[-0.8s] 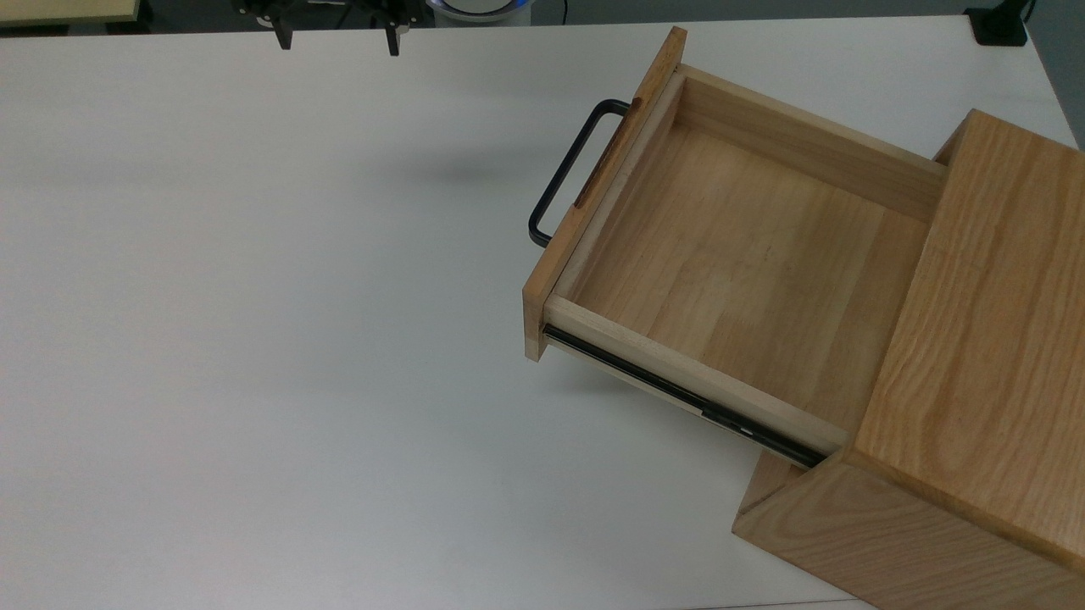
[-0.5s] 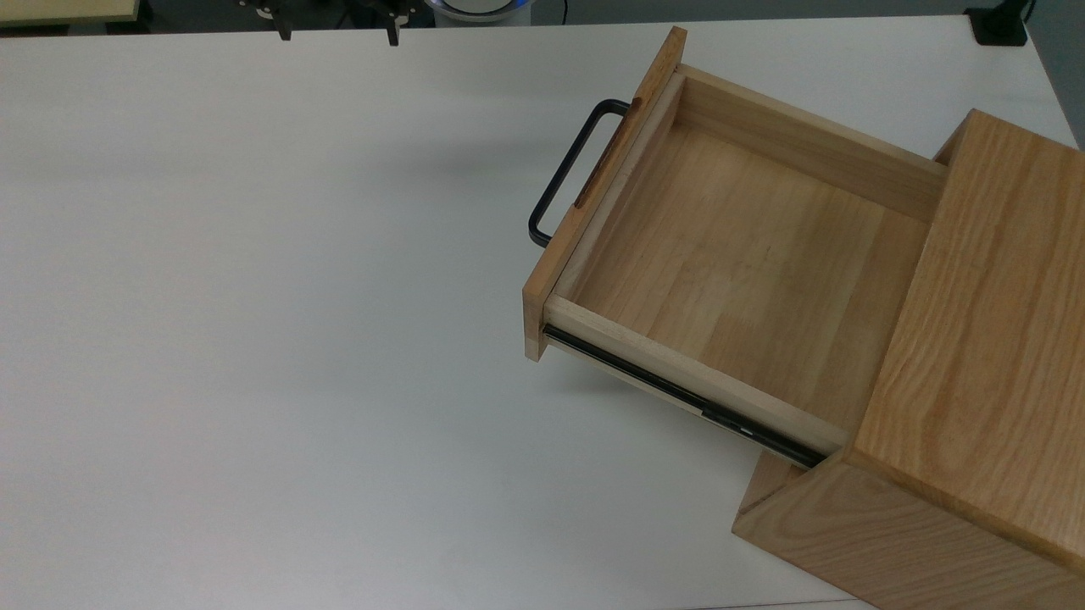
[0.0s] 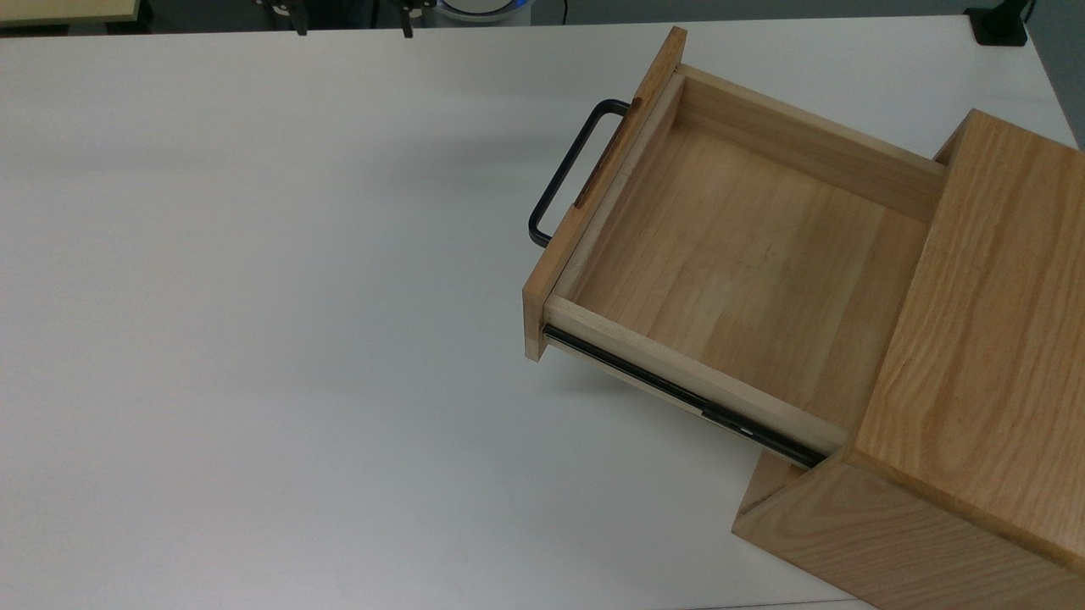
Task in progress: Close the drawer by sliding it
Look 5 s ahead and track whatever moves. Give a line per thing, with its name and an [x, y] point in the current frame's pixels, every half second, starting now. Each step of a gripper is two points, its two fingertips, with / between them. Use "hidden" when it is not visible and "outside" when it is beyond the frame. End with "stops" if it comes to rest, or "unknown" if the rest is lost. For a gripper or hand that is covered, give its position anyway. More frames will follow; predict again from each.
wooden drawer with black handle: [743, 256] [743, 256] [743, 256] [743, 256] [743, 256] [774, 270] [869, 309] [954, 344] [999, 363] [1017, 371] [1022, 373]
black two-finger gripper: [302, 34]/[409, 36] [318, 41]/[365, 1] [340, 52]/[339, 32] [429, 83]/[433, 66] [513, 161]/[518, 142] [568, 212]/[574, 193] [663, 249]/[670, 229] [745, 286]/[751, 266] [785, 316]/[791, 295] [805, 324]/[811, 302] [787, 300]/[795, 279]

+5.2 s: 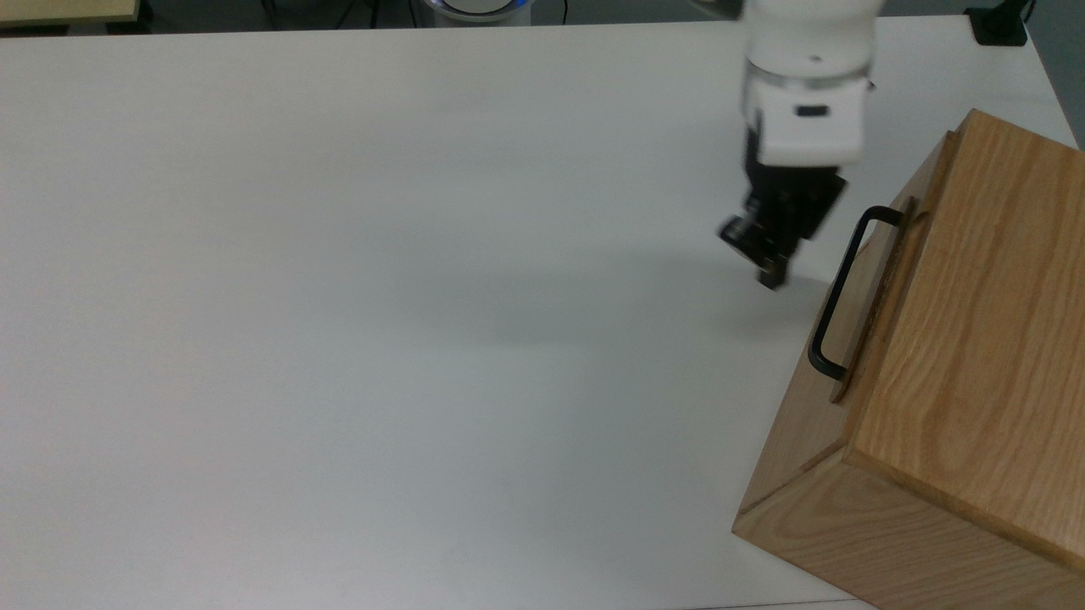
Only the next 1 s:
black two-finger gripper: [771, 286]/[782, 266] [521, 134]/[553, 126] [346, 66]/[442, 67]

